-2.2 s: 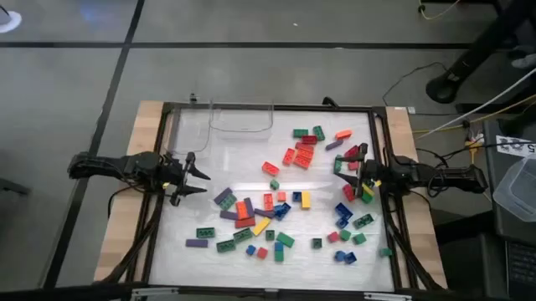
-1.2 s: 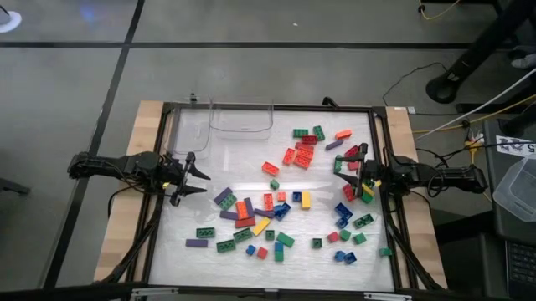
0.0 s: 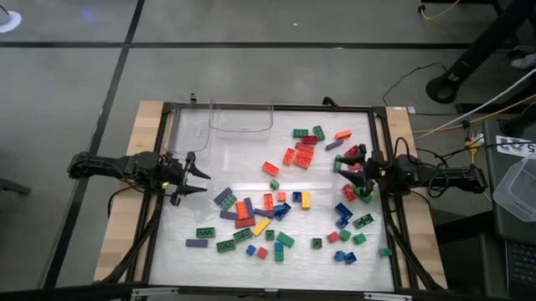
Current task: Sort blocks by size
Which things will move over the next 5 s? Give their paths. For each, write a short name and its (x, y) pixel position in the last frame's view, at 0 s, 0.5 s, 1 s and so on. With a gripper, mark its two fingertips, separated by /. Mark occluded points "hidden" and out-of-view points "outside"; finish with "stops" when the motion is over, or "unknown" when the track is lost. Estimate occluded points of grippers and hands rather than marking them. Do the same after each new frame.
small blue block: (296, 196) (296, 196) (296, 196) (296, 196) (296, 196) (296, 196) hidden hidden hidden (262, 114) (261, 114)
robot's right gripper: (337, 171)/(337, 160) (331, 172)/(331, 160) (309, 186)/(308, 174) (297, 198)/(296, 187) (296, 202)/(294, 190) (296, 200)/(295, 188) (296, 201)/(295, 191) (282, 197)/(281, 189) (259, 137)/(260, 128) (259, 117)/(261, 109) (259, 114)/(263, 103)

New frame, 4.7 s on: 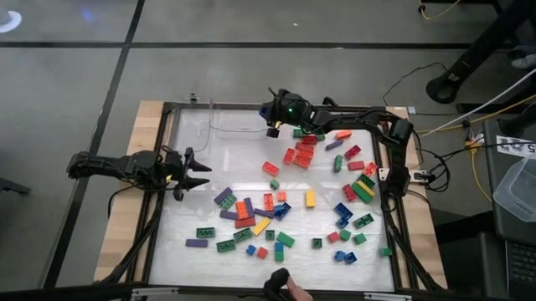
long green brick: (205, 232) (205, 232) (205, 232) hidden hidden hidden hidden (192, 136) (186, 130) (186, 133) hidden
robot's left gripper: (212, 171)/(210, 180) (213, 182)/(210, 191) (211, 218)/(208, 227) (208, 229)/(206, 239) (208, 224)/(207, 233) (210, 220)/(210, 227) (215, 199)/(216, 206) (197, 140)/(202, 145) (182, 127)/(189, 130) (182, 127)/(192, 131) (200, 132)/(208, 138)
robot's right gripper: (260, 114)/(263, 105) (258, 114)/(262, 103) (243, 128)/(246, 115) (239, 156)/(239, 142) (239, 182)/(236, 168) (256, 210)/(251, 196) (269, 222)/(264, 208) (269, 225)/(264, 213) (271, 218)/(267, 206) (276, 216)/(273, 203) (278, 212)/(276, 203)

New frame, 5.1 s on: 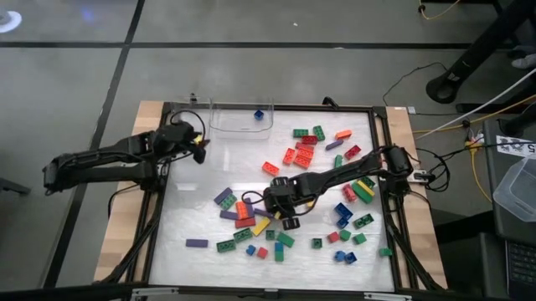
robot's left gripper: (203, 135)/(210, 141) (213, 163)/(215, 172) (214, 181)/(213, 190) (222, 209)/(217, 220) (210, 241)/(208, 249) (195, 251)/(195, 258) (198, 242)/(197, 255) (199, 240)/(198, 254) (200, 238)/(200, 251) (205, 234)/(206, 247) (208, 233)/(210, 246)
robot's right gripper: (278, 212)/(277, 205) (266, 189)/(265, 184) (257, 122)/(258, 116) (258, 118)/(260, 113) (255, 118)/(258, 108) (245, 128)/(247, 116) (239, 156)/(239, 143) (246, 192)/(242, 178) (250, 205)/(246, 191) (259, 208)/(256, 194) (262, 221)/(258, 208)

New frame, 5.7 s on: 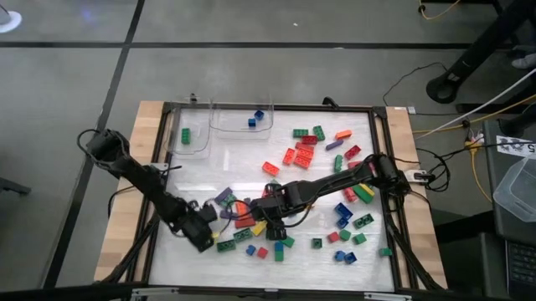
long purple block: hidden hidden hidden (183, 128) hidden hidden hidden (196, 133) stops
long purple block: hidden hidden hidden hidden hidden hidden hidden hidden (257, 209) (238, 176) (229, 172)
robot's left gripper: (210, 227)/(211, 231) (212, 193)/(214, 197) (192, 129)/(197, 132) (182, 118)/(187, 121) (174, 115)/(180, 117) (173, 116)/(183, 119) (185, 126)/(194, 131) (188, 128)/(197, 133) (196, 138)/(204, 144) (201, 145)/(207, 153) (211, 156)/(214, 165)
robot's right gripper: (269, 223)/(268, 210) (272, 221)/(272, 208) (268, 220)/(268, 208) (267, 221)/(268, 208) (267, 221)/(268, 208) (268, 221)/(268, 208) (268, 219)/(269, 206) (270, 217)/(271, 208) (267, 212)/(267, 209) (244, 180)/(244, 177) (235, 174)/(235, 171)

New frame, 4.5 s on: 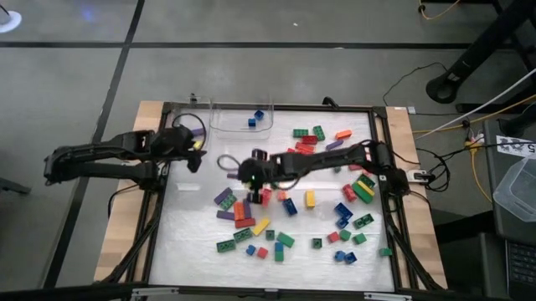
long purple block: (238, 176) (229, 172) (223, 169) (221, 170) (220, 168) (217, 158) (193, 132) (188, 136) hidden hidden hidden
robot's left gripper: (201, 145)/(207, 153) (211, 156)/(214, 165) (212, 163)/(213, 174) (214, 163)/(215, 173) (216, 166)/(216, 168) (214, 157)/(215, 159) (190, 130)/(193, 132) (187, 129)/(193, 132) (192, 136)/(198, 140) (193, 137)/(198, 141) (199, 141)/(203, 145)
robot's right gripper: (244, 180)/(244, 177) (235, 174)/(235, 171) (229, 171)/(229, 168) (223, 172)/(223, 169) (223, 172)/(223, 168) (230, 169)/(232, 157) (276, 163)/(278, 153) (277, 192)/(275, 182) (271, 196)/(265, 187) (270, 199)/(264, 191) (266, 198)/(262, 193)

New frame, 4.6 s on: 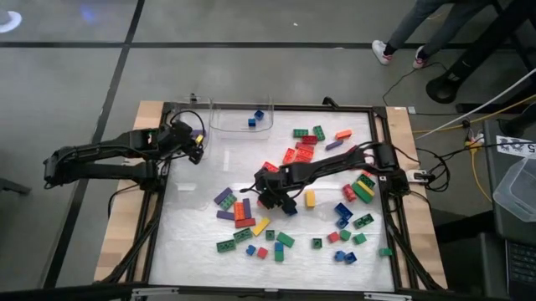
long red brick: (263, 197) (254, 192) (242, 179) (232, 164) (229, 159) (224, 150) (220, 141) (212, 131) (205, 122) stops
robot's left gripper: (193, 137)/(198, 141) (204, 142)/(208, 146) (217, 150)/(220, 154) (220, 158)/(222, 163) (225, 160)/(228, 165) (227, 160)/(229, 162) (223, 149)/(225, 151) (203, 125)/(206, 127) (185, 124)/(193, 127) (191, 130)/(198, 133) (192, 131)/(199, 134)
robot's right gripper: (270, 199)/(264, 192) (264, 197)/(262, 194) (246, 175)/(244, 171) (234, 164)/(233, 159) (234, 164)/(234, 159) (234, 165)/(234, 158) (235, 163)/(236, 149) (246, 163)/(248, 151) (266, 173)/(269, 161) stops

